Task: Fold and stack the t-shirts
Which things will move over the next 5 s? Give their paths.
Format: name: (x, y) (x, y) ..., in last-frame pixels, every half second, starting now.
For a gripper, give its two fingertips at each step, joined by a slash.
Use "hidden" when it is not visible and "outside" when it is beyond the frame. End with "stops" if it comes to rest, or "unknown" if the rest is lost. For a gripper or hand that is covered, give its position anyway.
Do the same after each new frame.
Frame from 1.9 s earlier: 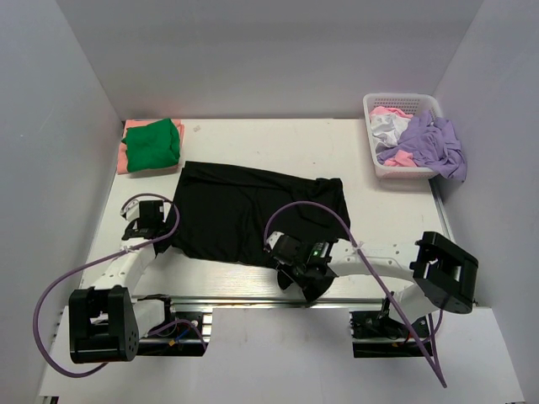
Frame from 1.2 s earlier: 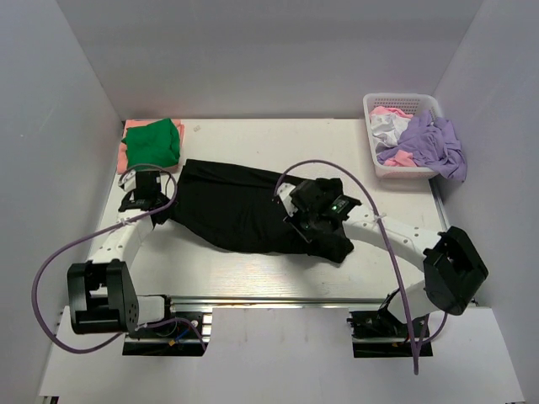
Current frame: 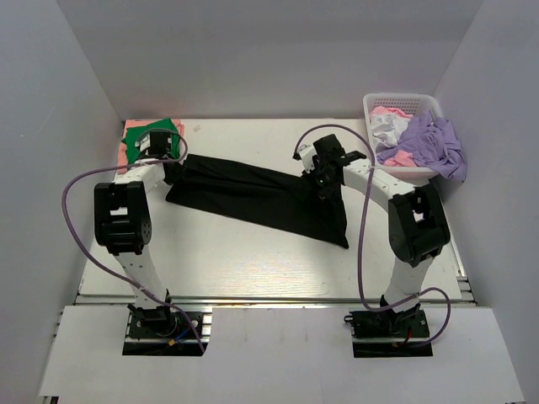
black t-shirt: (261, 199) (261, 199) (261, 199) (261, 199) (261, 199) (261, 199) (262, 197) (264, 187) (261, 210) (261, 210) (266, 209)
robot's left gripper: (178, 177)/(178, 177) (167, 171)/(185, 155) (183, 176)/(203, 164) (189, 184)/(210, 174) (188, 191)/(209, 181) (188, 187)/(209, 177) (196, 183)/(215, 174) (214, 218)/(233, 209) (237, 259)/(256, 258) (216, 228)/(241, 228) (227, 250)/(249, 250)
robot's right gripper: (317, 196)/(317, 196) (317, 174)/(339, 164) (305, 200)/(323, 190) (293, 210)/(309, 202) (289, 179)/(309, 175) (298, 172)/(320, 169) (289, 202)/(307, 196) (288, 168)/(307, 166) (272, 156)/(287, 153) (272, 167)/(293, 162) (278, 194)/(299, 192)

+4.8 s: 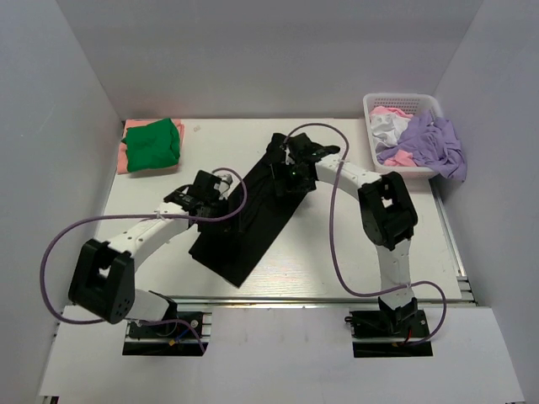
black t-shirt: (261, 210) (271, 209) (279, 208) (280, 206) (280, 206) (280, 206) (280, 207) (280, 209) (279, 206) (278, 192) (279, 184)
robot's left gripper: (220, 231)/(244, 231) (243, 252)/(261, 252) (277, 265)/(292, 269) (276, 225)/(296, 233) (227, 239)/(253, 241) (234, 267)/(257, 269) (249, 278)/(260, 279) (255, 281)/(255, 281) (256, 267)/(256, 267) (256, 221)/(256, 221) (258, 180)/(258, 180)
robot's right gripper: (276, 197)/(298, 194) (279, 185)/(300, 184) (283, 164)/(302, 163) (296, 170)/(317, 167) (308, 244)/(328, 244) (302, 276)/(320, 279) (300, 280)/(307, 281) (304, 282)/(304, 282) (300, 271)/(300, 271) (295, 229)/(295, 229) (299, 196)/(299, 196)

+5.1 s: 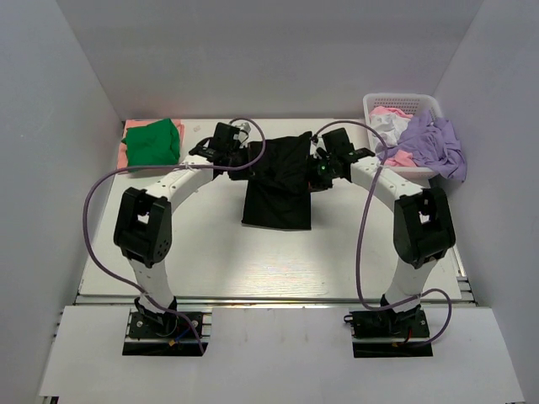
black t-shirt: (279, 182) (278, 181) (278, 181) (278, 181) (278, 181) (278, 181) (278, 181) (278, 181) (279, 182) (281, 197) (282, 213)
robot's left gripper: (257, 177)/(257, 177) (254, 182)/(254, 182) (236, 160)/(257, 155) (222, 188)/(244, 184) (214, 213)/(237, 210) (211, 219)/(234, 215) (215, 220)/(238, 216) (231, 221)/(252, 219) (249, 223)/(253, 223) (249, 234)/(249, 234) (254, 227)/(254, 227)
robot's right gripper: (301, 191)/(301, 191) (302, 187)/(302, 187) (291, 163)/(306, 167) (290, 188)/(307, 188) (256, 194)/(270, 190) (242, 168)/(256, 168) (280, 184)/(301, 182) (309, 221)/(326, 221) (304, 223)/(309, 223) (310, 230)/(310, 230) (320, 239)/(320, 239)

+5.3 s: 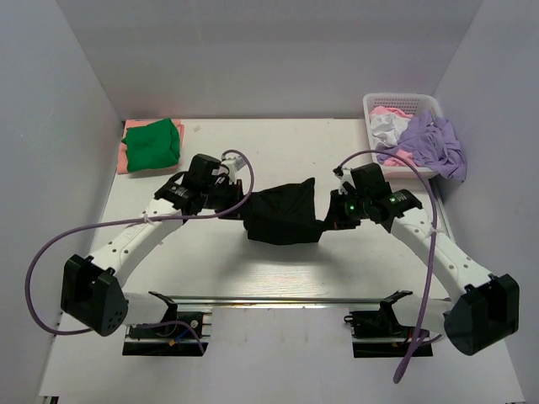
black t-shirt: (282, 215) (284, 205) (285, 194) (282, 182) (281, 208) (281, 224) (282, 224) (282, 218) (282, 209) (283, 198) (283, 191)
robot's left gripper: (253, 217)/(253, 217) (254, 194)/(254, 194) (255, 177)/(255, 177) (256, 175)/(256, 175) (248, 220)/(248, 220) (251, 223)/(251, 223) (259, 215)/(259, 215) (248, 199)/(248, 199) (247, 188)/(247, 188) (248, 178)/(248, 178) (240, 161)/(257, 156)
robot's right gripper: (322, 227)/(322, 227) (321, 196)/(321, 196) (319, 180)/(319, 180) (317, 180)/(317, 180) (322, 228)/(322, 228) (319, 232)/(319, 232) (316, 222)/(316, 222) (316, 200)/(316, 200) (315, 184)/(315, 184) (309, 169)/(309, 169) (303, 154)/(317, 159)

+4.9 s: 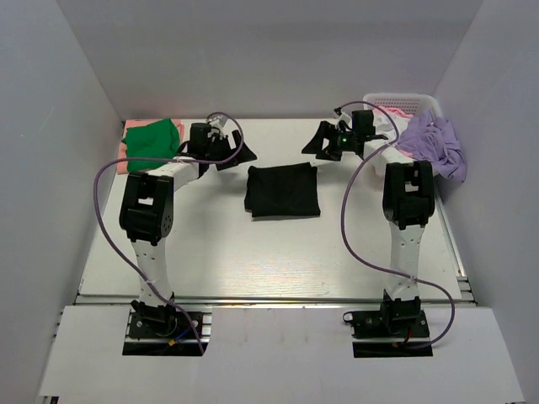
black t-shirt: (283, 191) (283, 191) (284, 190) (286, 189) (287, 188) (288, 188) (290, 187) (284, 183) (257, 168) (205, 144) (175, 120)
robot's left gripper: (239, 163)/(256, 157) (261, 160)/(276, 159) (259, 176)/(273, 173) (256, 166)/(272, 165) (246, 176)/(265, 173) (254, 190)/(273, 188) (261, 187)/(276, 187) (266, 186)/(269, 187) (244, 154)/(246, 155) (202, 132)/(205, 133) (171, 107)/(175, 109)
robot's right gripper: (302, 151)/(315, 156) (293, 161)/(305, 164) (295, 164)/(305, 175) (297, 158)/(309, 165) (307, 160)/(325, 164) (318, 178)/(339, 182) (329, 186)/(351, 191) (346, 191)/(370, 198) (361, 196)/(387, 205) (363, 199)/(389, 208) (359, 203)/(384, 211)

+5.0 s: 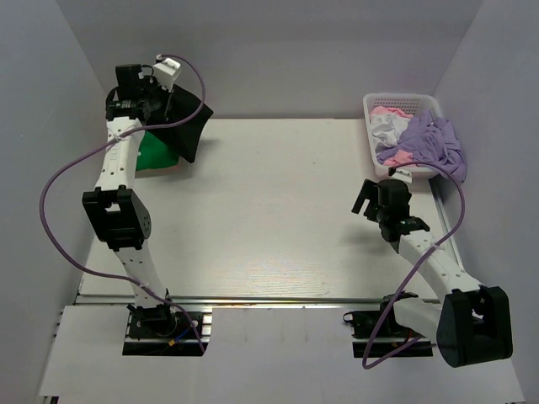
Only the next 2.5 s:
black t-shirt: (173, 118) (158, 119) (153, 132) (148, 141) stops
robot's left gripper: (168, 105)/(171, 106) (147, 104)/(150, 105) (135, 118)/(139, 119) (109, 125)/(135, 128) (123, 121)/(148, 120) (208, 153)/(232, 154)
robot's right gripper: (358, 202)/(384, 211) (358, 199)/(384, 207) (355, 195)/(380, 203) (348, 185)/(372, 192) (345, 186)/(370, 191) (338, 201)/(361, 205)

